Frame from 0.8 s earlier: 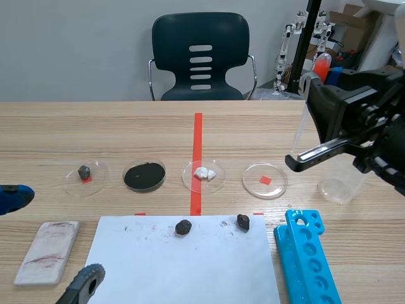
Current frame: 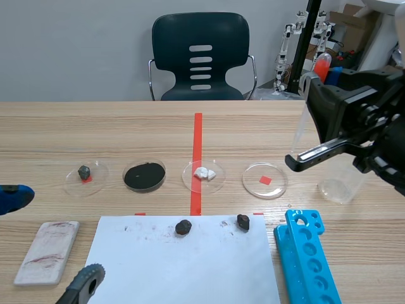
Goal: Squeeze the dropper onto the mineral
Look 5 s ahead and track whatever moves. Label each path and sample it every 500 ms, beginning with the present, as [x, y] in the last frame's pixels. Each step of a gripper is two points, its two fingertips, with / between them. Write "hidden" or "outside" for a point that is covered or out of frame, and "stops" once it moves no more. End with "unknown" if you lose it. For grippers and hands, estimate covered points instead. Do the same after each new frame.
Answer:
clear plastic dropper with red bulb: [310, 98] [301, 92] [255, 108] [226, 117] [218, 120] [211, 126] [209, 127] stops
robot's right gripper: [310, 79]/[316, 77] [301, 75]/[306, 73] [250, 91]/[254, 90] [218, 100]/[222, 99] [209, 107]/[212, 105] [205, 110]/[208, 109] [203, 111]/[207, 109] [201, 112]/[205, 111] stops

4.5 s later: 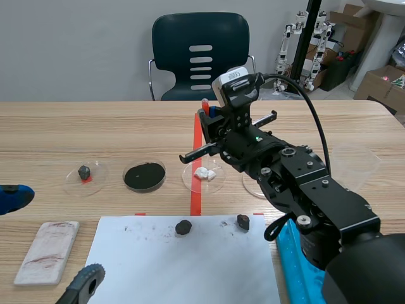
clear plastic dropper with red bulb: [208, 127] [207, 127] [205, 126] [204, 126] [232, 92] [273, 98] [273, 103] stops
robot's right gripper: [202, 112]/[203, 111] [202, 112]/[203, 111] [202, 112]/[203, 111] [199, 109]/[200, 109] [225, 74]/[227, 73] [267, 77]/[269, 77] [267, 82]/[270, 82] stops

